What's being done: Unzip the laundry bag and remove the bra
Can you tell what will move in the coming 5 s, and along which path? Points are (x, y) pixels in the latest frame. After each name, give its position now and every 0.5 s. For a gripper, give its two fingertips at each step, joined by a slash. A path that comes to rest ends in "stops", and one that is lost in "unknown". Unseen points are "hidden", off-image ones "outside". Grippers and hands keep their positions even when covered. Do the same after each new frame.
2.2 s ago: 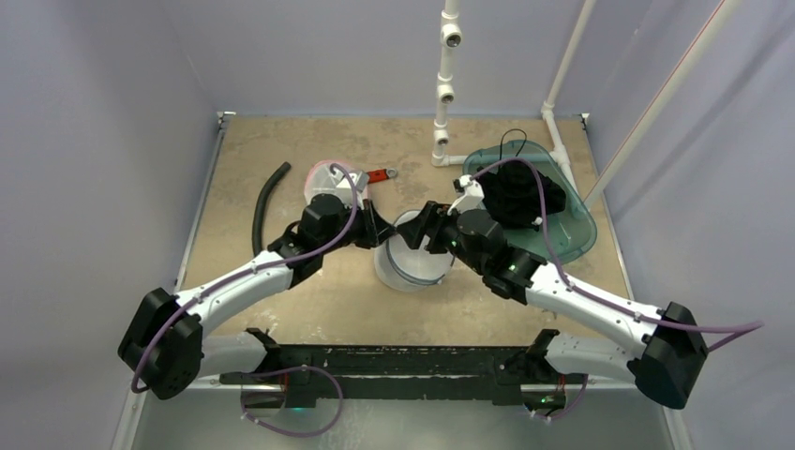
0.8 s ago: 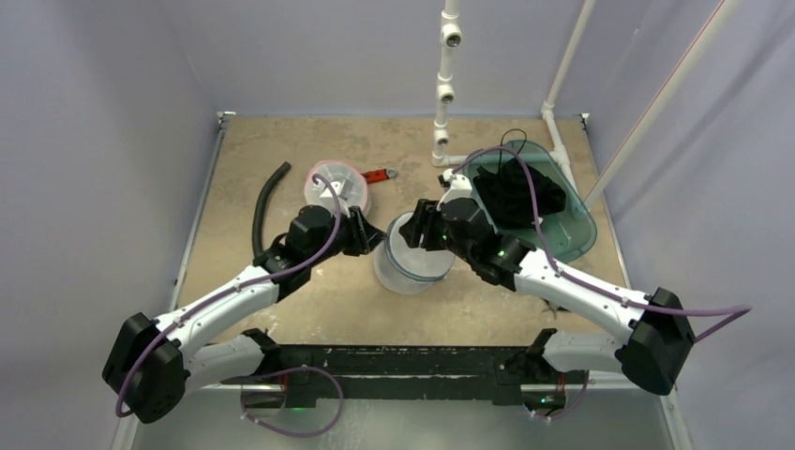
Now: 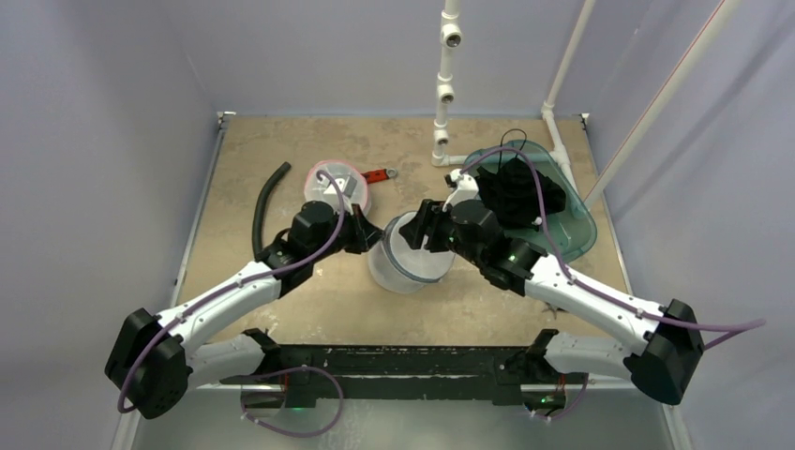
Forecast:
white mesh laundry bag with grey zipper: (410, 254) (401, 246) (407, 243) (406, 241) (401, 239) (396, 243) (395, 244) (397, 242) (399, 239) (409, 249) (418, 258)
pink lace bra: hidden (395, 234) (399, 238) (397, 241) (395, 242) (393, 240) (393, 240) (394, 241) (396, 244) (399, 252) (407, 264)
robot's left gripper: (383, 232)/(384, 232) (387, 210)/(389, 210) (385, 211)/(386, 211) (392, 202)/(393, 202) (373, 236)/(374, 235) (370, 238)/(371, 237) (370, 238)/(371, 238) (370, 238)/(371, 238) (369, 242)/(370, 241) (363, 250)/(364, 250) (361, 242)/(379, 238)
robot's right gripper: (402, 228)/(422, 227) (400, 227)/(422, 228) (427, 245)/(444, 246) (446, 235)/(473, 243) (441, 227)/(468, 237) (393, 195)/(424, 194) (395, 201)/(420, 194) (408, 201)/(416, 199) (421, 198)/(421, 198) (445, 231)/(445, 231) (454, 237)/(454, 237)

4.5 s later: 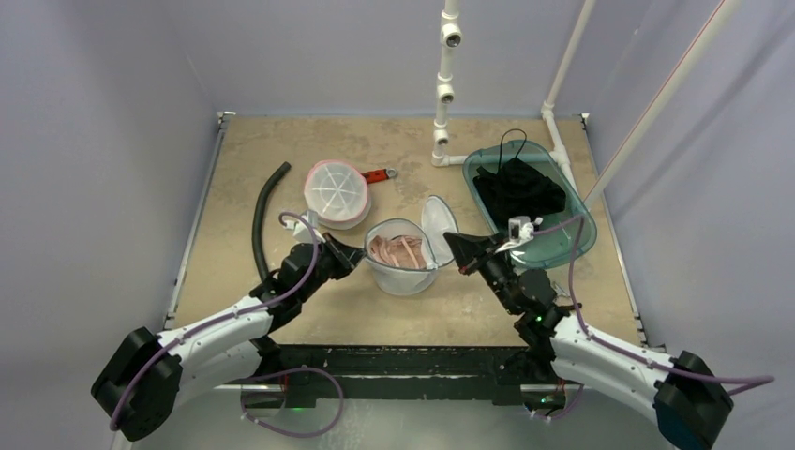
white mesh laundry bag with grey zipper: (410, 250) (418, 258) (408, 249) (393, 236) (378, 223) (383, 232) (390, 249) (396, 262) stops
pink lace bra: (399, 252) (408, 265) (401, 251) (389, 231) (377, 211) (380, 222) (386, 241) (390, 258) (390, 260) stops
robot's left gripper: (363, 250)/(364, 250) (362, 240)/(380, 236) (383, 250)/(399, 251) (385, 211)/(386, 211) (365, 175)/(367, 176) (384, 194)/(386, 194) (378, 231)/(380, 230) (366, 232)/(367, 231) (371, 242)/(373, 242) (360, 251)/(366, 250) (347, 247)/(361, 244)
robot's right gripper: (446, 232)/(446, 232) (454, 238)/(454, 238) (454, 246)/(454, 246) (449, 250)/(469, 235) (432, 240)/(454, 236) (451, 231)/(474, 223) (426, 248)/(453, 241) (421, 266)/(441, 259) (431, 231)/(434, 230) (426, 254)/(445, 247) (407, 262)/(426, 251)

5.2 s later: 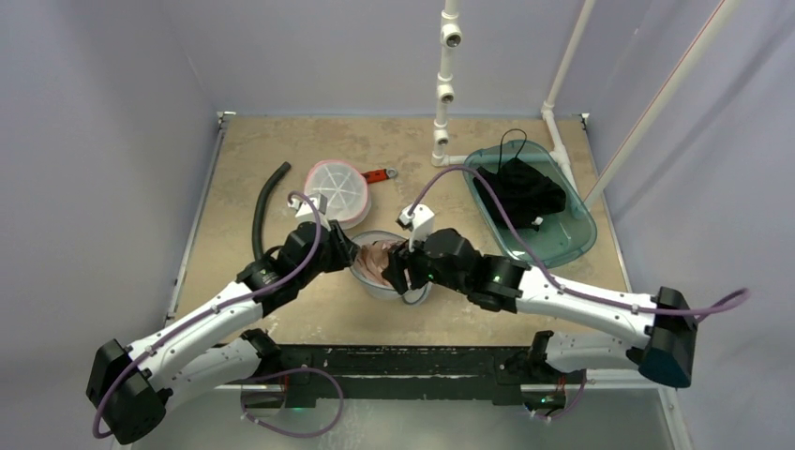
robot's left gripper: (349, 249)/(358, 247) (352, 263)/(353, 263) (350, 266)/(356, 266) (352, 273)/(366, 271) (360, 273)/(361, 273) (356, 276)/(357, 276) (354, 277)/(356, 277) stops
robot's right gripper: (384, 272)/(402, 258) (378, 282)/(398, 270) (381, 279)/(400, 268) (382, 277)/(403, 264) (380, 270)/(406, 255) (379, 280)/(397, 268) (373, 280)/(395, 266) (363, 287)/(385, 272) (372, 284)/(380, 279) (381, 279)/(381, 279) (379, 275)/(379, 275)

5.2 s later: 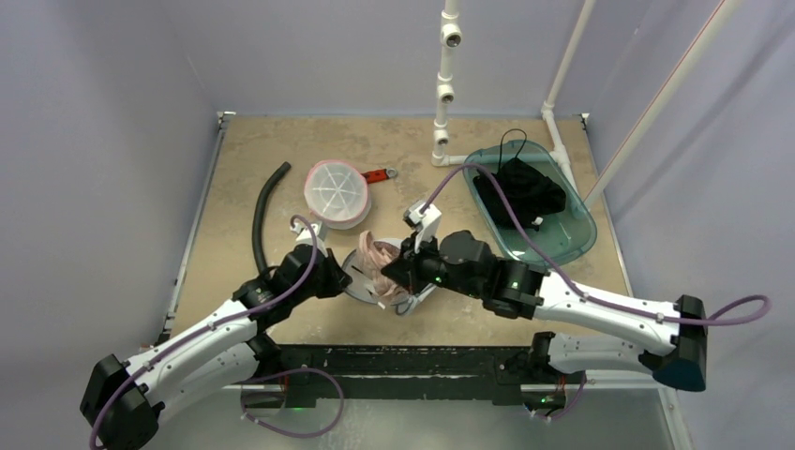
pink lace bra: (381, 265) (389, 233) (407, 196) (425, 189) (423, 193) (418, 202) (417, 204) (412, 206) (400, 187) (380, 183) (388, 186)
robot's left gripper: (349, 279)/(351, 278) (349, 267)/(355, 266) (346, 237)/(361, 234) (352, 174)/(375, 169) (395, 175)/(421, 170) (395, 168)/(422, 164) (409, 184)/(427, 183) (419, 184)/(421, 184) (384, 160)/(385, 160) (364, 155)/(364, 156) (375, 156)/(375, 156)
robot's right gripper: (384, 267)/(384, 267) (395, 239)/(395, 239) (416, 202)/(416, 202) (427, 198)/(427, 198) (424, 200)/(424, 200) (419, 203)/(419, 203) (415, 206)/(415, 206) (394, 224)/(426, 192) (439, 208)/(467, 187) (417, 201)/(430, 186) (388, 193)/(393, 184)

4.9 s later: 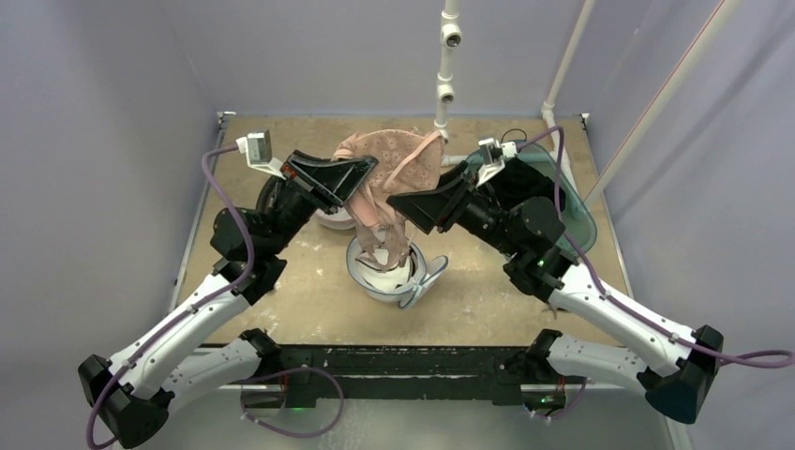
pink lace bra: (388, 186) (403, 182) (467, 159) (522, 159) (521, 169) (516, 176) (512, 183) stops
robot's left gripper: (374, 156)/(374, 156) (372, 157)/(380, 162) (301, 177)/(324, 174) (309, 210)/(334, 201) (332, 231)/(353, 223) (341, 239)/(360, 230) (345, 243)/(364, 235) (344, 243)/(362, 235) (343, 247)/(361, 240) stops
robot's right gripper: (390, 195)/(396, 185) (392, 186)/(392, 186) (474, 158)/(474, 158) (528, 157)/(528, 157) (524, 165)/(524, 165) (515, 181)/(515, 181) (508, 183)/(516, 190) (521, 177)/(540, 192) (511, 162)/(514, 164) (522, 176)/(523, 177) (519, 177)/(524, 180)

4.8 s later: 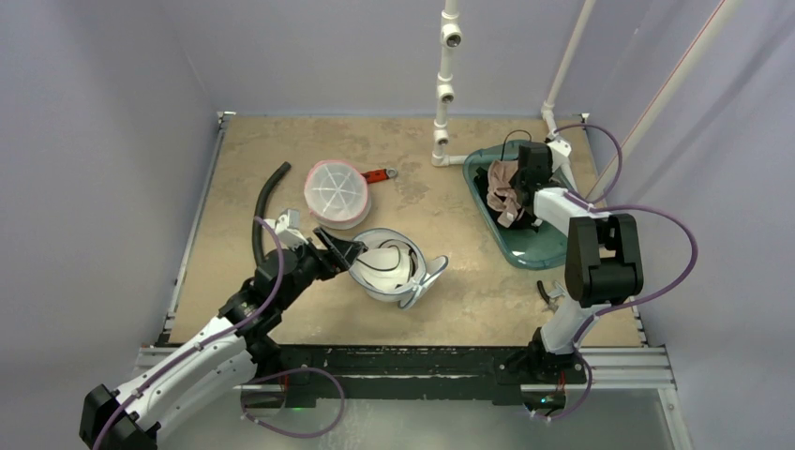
white bra with black straps: (386, 265) (386, 265) (386, 265) (386, 263) (386, 265) (381, 260) (371, 255) (381, 261) (376, 260) stops
robot's left gripper: (344, 250)/(362, 244) (339, 255)/(358, 248) (334, 250)/(358, 246) (336, 249)/(361, 249) (349, 249)/(362, 249) (361, 250)/(363, 251) (369, 223)/(370, 223) (366, 234)/(367, 234) (357, 246)/(358, 246) (350, 246)/(351, 246) (345, 264)/(346, 264)
robot's right gripper: (523, 179)/(526, 180) (516, 140)/(528, 148) (444, 189)/(467, 187) (399, 263)/(423, 253) (413, 251)/(444, 239) (405, 265)/(431, 249) (401, 260)/(422, 244) (390, 281)/(407, 266) (381, 269)/(399, 256) (367, 273)/(385, 260) (380, 277)/(402, 267)

